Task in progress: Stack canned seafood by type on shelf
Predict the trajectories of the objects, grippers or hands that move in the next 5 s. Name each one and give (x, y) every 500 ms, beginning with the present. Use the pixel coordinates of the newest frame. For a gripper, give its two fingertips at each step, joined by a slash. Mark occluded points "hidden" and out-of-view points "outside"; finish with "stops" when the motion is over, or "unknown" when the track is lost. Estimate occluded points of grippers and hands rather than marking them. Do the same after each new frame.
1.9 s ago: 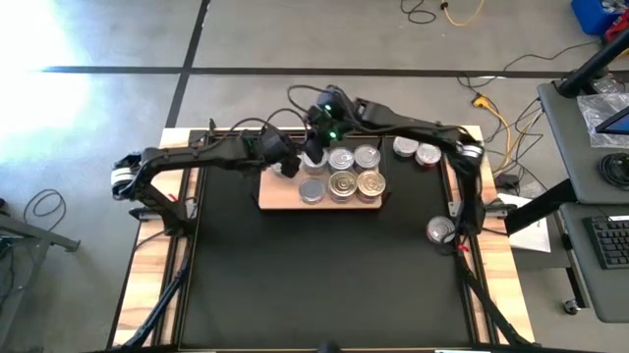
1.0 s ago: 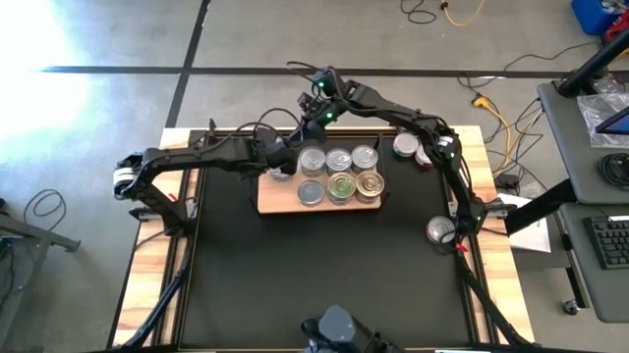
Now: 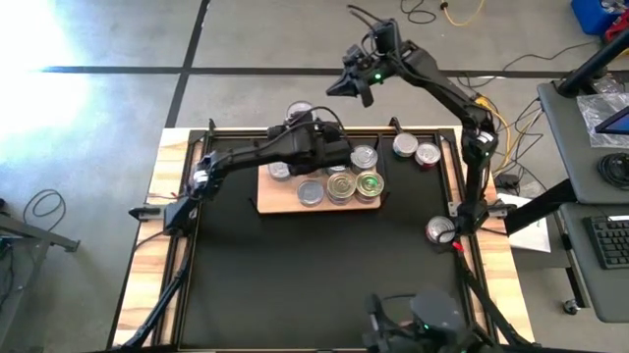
silver pull-tab can: (300, 116) (298, 135) (296, 155) (296, 153) (302, 156) (309, 158) stops
left gripper: (285, 121)/(313, 118) (283, 138)/(312, 136) (282, 158)/(310, 156) (281, 157)/(310, 154) (288, 159)/(316, 156) (294, 162)/(322, 158) stops
right gripper: (326, 93)/(368, 106) (342, 111)/(386, 126) (351, 130)/(397, 147) (349, 140)/(393, 155) (337, 137)/(376, 153) (325, 134)/(358, 151) (315, 133)/(345, 149) (310, 136)/(340, 150) (305, 139)/(335, 150) stops

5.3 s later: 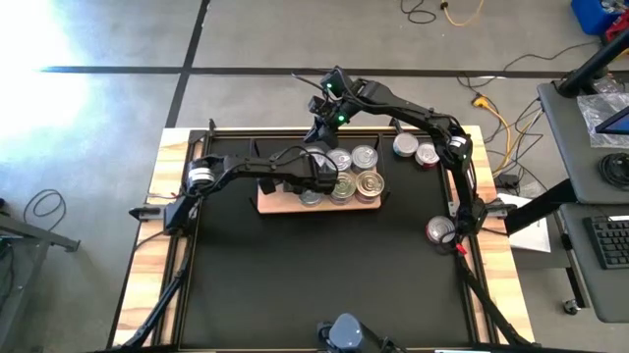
left gripper: (299, 162)/(326, 158) (300, 162)/(327, 159) (300, 162)/(327, 159) (300, 162)/(327, 159) (300, 162)/(327, 159) (300, 162)/(327, 159) (299, 161)/(326, 160) (297, 159)/(324, 162) (295, 157)/(321, 165) (290, 151)/(319, 168) (289, 150)/(318, 169)
right gripper: (303, 140)/(333, 150) (303, 143)/(334, 152) (305, 142)/(336, 151) (306, 143)/(336, 152) (306, 143)/(336, 152) (306, 143)/(338, 151) (308, 142)/(342, 149) (313, 140)/(348, 148) (317, 139)/(354, 148) stops

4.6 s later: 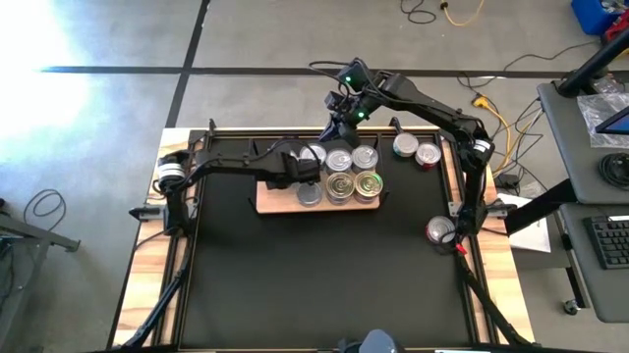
left gripper: (289, 150)/(318, 169) (289, 150)/(318, 169) (288, 149)/(318, 169) (287, 150)/(315, 169) (284, 151)/(312, 171) (286, 156)/(314, 174) (290, 164)/(320, 178) stops
right gripper: (318, 139)/(354, 148) (318, 139)/(354, 148) (318, 139)/(354, 148) (318, 138)/(353, 148) (317, 138)/(352, 147) (323, 136)/(359, 150) (333, 133)/(370, 154) (339, 138)/(377, 163) (348, 146)/(389, 173) (361, 146)/(407, 173) (367, 152)/(414, 176)

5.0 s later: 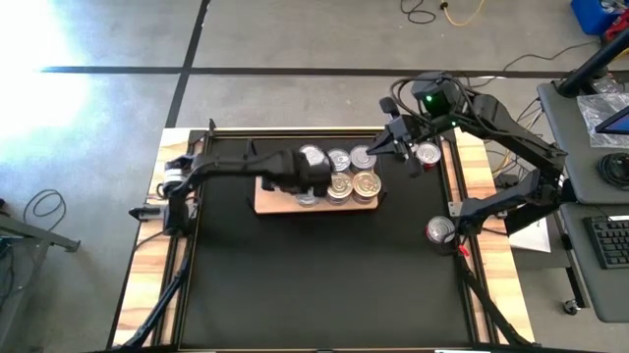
plain-lidded silver can: (405, 146) (405, 146) (405, 146) (405, 146) (405, 146) (405, 146) (405, 146) (405, 150) (409, 174) (420, 204) (417, 217)
red-labelled can: (428, 156) (428, 156) (428, 156) (428, 156) (428, 156) (428, 156) (428, 156) (428, 158) (429, 166) hidden (429, 172)
left gripper: (293, 161)/(324, 176) (298, 158)/(327, 162) (299, 158)/(327, 159) (295, 158)/(326, 162) (293, 149)/(333, 159) (280, 152)/(310, 164) (269, 156)/(290, 170) (263, 162)/(283, 181) (258, 164)/(265, 190) (240, 141)/(236, 178) (264, 135)/(262, 177)
right gripper: (367, 152)/(414, 176) (364, 146)/(405, 172) (367, 137)/(401, 166) (375, 123)/(400, 153) (391, 106)/(398, 122) (391, 116)/(403, 129) (392, 126)/(410, 137) (394, 142)/(417, 150) (398, 165)/(422, 174) (409, 194)/(433, 204) (402, 211)/(426, 222)

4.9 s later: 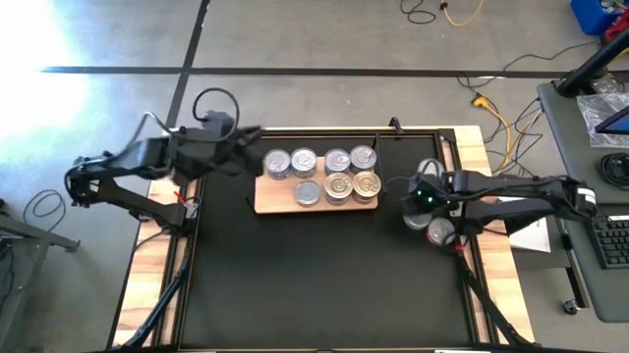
plain-lidded silver can: (417, 217) hidden hidden hidden (371, 282) (362, 283) (351, 283) stops
left gripper: (263, 130)/(259, 175) (266, 152)/(271, 189) (269, 175)/(283, 204) (287, 219)/(298, 249) (304, 264)/(313, 295) (313, 284)/(320, 315) (317, 282)/(325, 314) (328, 267)/(335, 299) (334, 267)/(336, 297) stops
right gripper: (405, 208)/(429, 218) (388, 223)/(410, 238) (371, 237)/(390, 258) (370, 251)/(384, 273) (370, 264)/(379, 289) (373, 277)/(376, 302) (377, 289)/(372, 314) (370, 290)/(362, 315) (365, 279)/(352, 303) (359, 273)/(347, 297) (358, 272)/(345, 296)

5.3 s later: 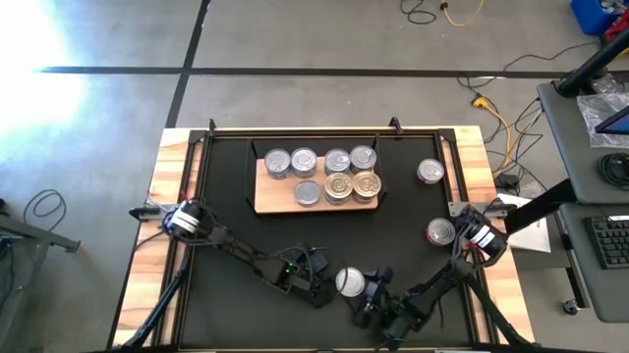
plain-lidded silver can: (350, 281) (341, 284) (311, 256) (300, 205) (301, 196) (302, 190) (304, 187) (305, 187) (304, 186) hidden hidden
left gripper: (337, 268)/(337, 295) (311, 251)/(312, 284) (249, 205)/(255, 235) (227, 177)/(228, 205) (226, 175)/(229, 200) (228, 170)/(233, 194) (241, 170)/(244, 195) (263, 163)/(268, 186) (280, 158)/(287, 178) (294, 169)/(295, 188) (302, 174)/(298, 191)
right gripper: (357, 272)/(344, 295) (349, 274)/(336, 298) (319, 246)/(305, 270) (308, 194)/(293, 217) (307, 185)/(294, 208) (307, 178)/(295, 201) stops

